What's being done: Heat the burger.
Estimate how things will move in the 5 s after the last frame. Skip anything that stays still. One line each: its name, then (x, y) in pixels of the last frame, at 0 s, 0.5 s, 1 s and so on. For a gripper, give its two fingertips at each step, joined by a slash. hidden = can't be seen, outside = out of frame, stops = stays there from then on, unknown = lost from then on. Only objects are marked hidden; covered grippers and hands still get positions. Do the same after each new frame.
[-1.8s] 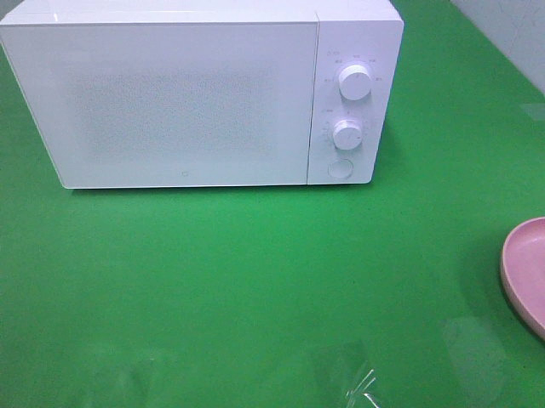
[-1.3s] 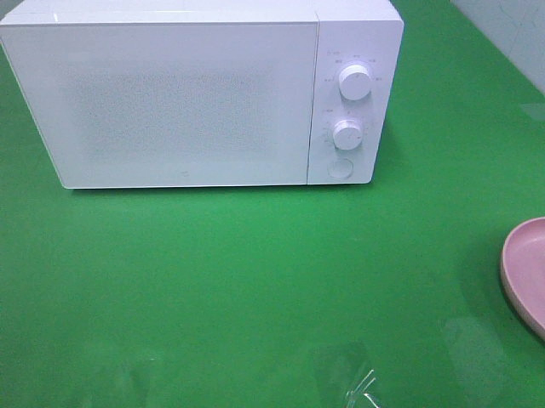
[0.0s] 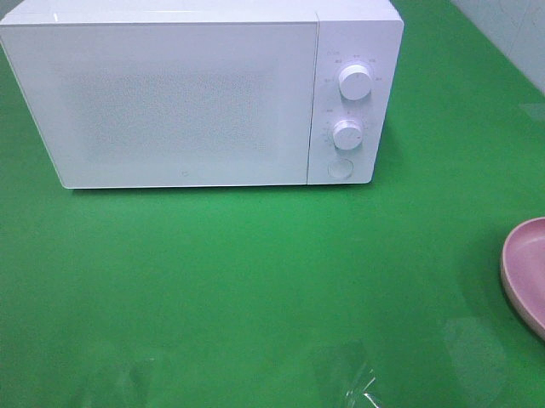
black robot gripper: outside outside (513, 100)/(521, 101) (451, 132)/(459, 135) (393, 164)/(401, 168) (379, 180)/(385, 185) (389, 184)/(393, 191) (384, 186)/(388, 195) (368, 189)/(371, 197) (351, 192)/(354, 200) (351, 185)/(353, 192)

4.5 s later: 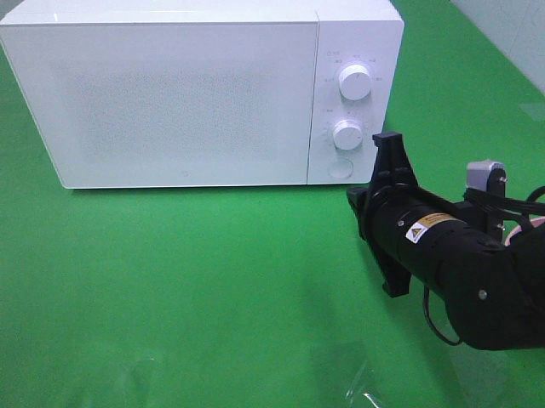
white microwave door: (173, 105) (173, 105) (173, 105) (173, 105) (173, 105) (173, 105) (158, 120) (121, 157) (83, 193) (63, 201) (61, 201)
black robot gripper: (351, 192)/(354, 200) (351, 185)/(353, 192) (350, 178)/(353, 185) (350, 171)/(352, 178) (343, 168)/(345, 174) (339, 165)/(340, 171) (338, 164)/(340, 170) (338, 164)/(340, 170) (338, 164)/(340, 170) (337, 184)/(340, 190) (336, 212)/(340, 219)

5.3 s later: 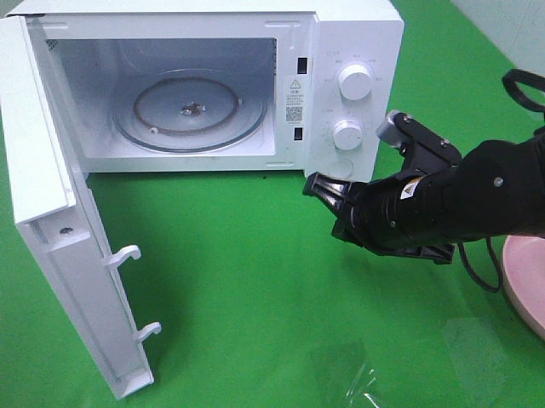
black robot gripper: (336, 227)/(340, 233) (388, 294)/(412, 297) (424, 303)/(466, 315) (450, 292)/(496, 303) (477, 294)/(520, 292) (485, 302)/(527, 290) (483, 315)/(524, 296) (508, 309)/(527, 297) (533, 302)/(542, 294) (542, 298)/(543, 291) (543, 301)/(543, 293)

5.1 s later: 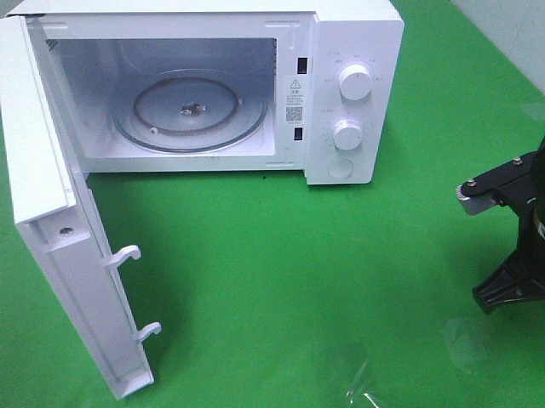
pink plate: hidden hidden hidden (543, 259) (519, 242) (473, 230) (423, 226) (385, 224) (365, 221) (328, 226) (315, 242)
burger: hidden hidden hidden (543, 224) (540, 207) (487, 194) (423, 186) (375, 179) (354, 174) (306, 178) (286, 200)
black robot gripper: (543, 302)/(543, 294) (543, 312)/(543, 303) (543, 312)/(543, 300) (543, 296)/(543, 281) (538, 268)/(542, 250) (504, 239)/(508, 223) (459, 228)/(461, 213) (423, 219)/(424, 206) (404, 208)/(404, 195) (371, 209)/(370, 196) (354, 219)/(352, 204)

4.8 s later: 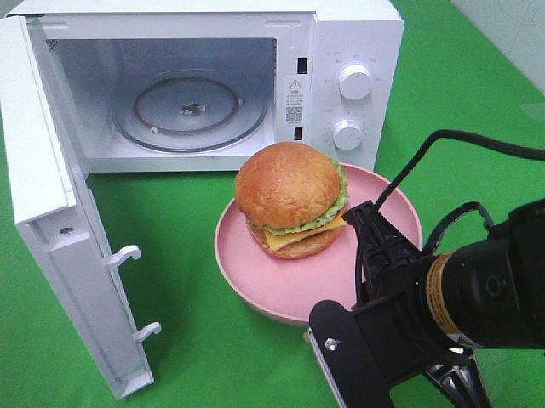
pink plate: (318, 243) (309, 241) (304, 239) (303, 237) (282, 210) (255, 184) (225, 163) (206, 147) (195, 135) (185, 123) (187, 113)
burger: (290, 201) (278, 199) (275, 198) (278, 196) (261, 169) (237, 143) (209, 122) (191, 107) (181, 96) (171, 86) (175, 78)
black robot gripper: (359, 224)/(357, 209) (348, 211)/(346, 197) (349, 201)/(346, 187) (356, 192)/(354, 178) (335, 164)/(333, 151) (303, 138)/(301, 126) (268, 117)/(266, 106) (244, 104)/(242, 92) (227, 94)/(225, 82) (209, 84)/(209, 72) (209, 88)/(208, 77)

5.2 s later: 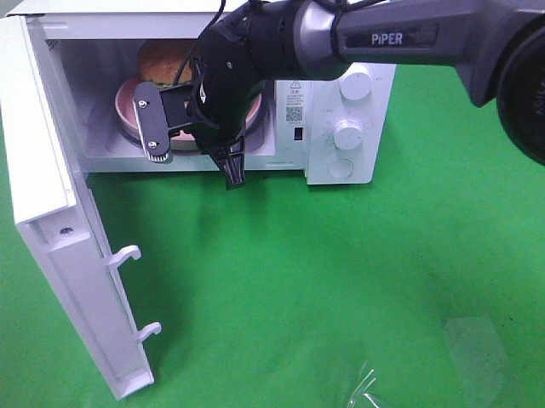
pink plate: (188, 109) (196, 96) (195, 101) (193, 106) stops
black robot gripper: (209, 89)/(208, 78) (213, 82)/(212, 71) (213, 89)/(212, 76) (211, 108)/(209, 82) (211, 140)/(209, 75) (220, 156)/(217, 62) (233, 161)/(235, 66) (249, 164)/(255, 74) (266, 167)/(283, 84) (317, 172)/(355, 99) (369, 176)/(410, 109)

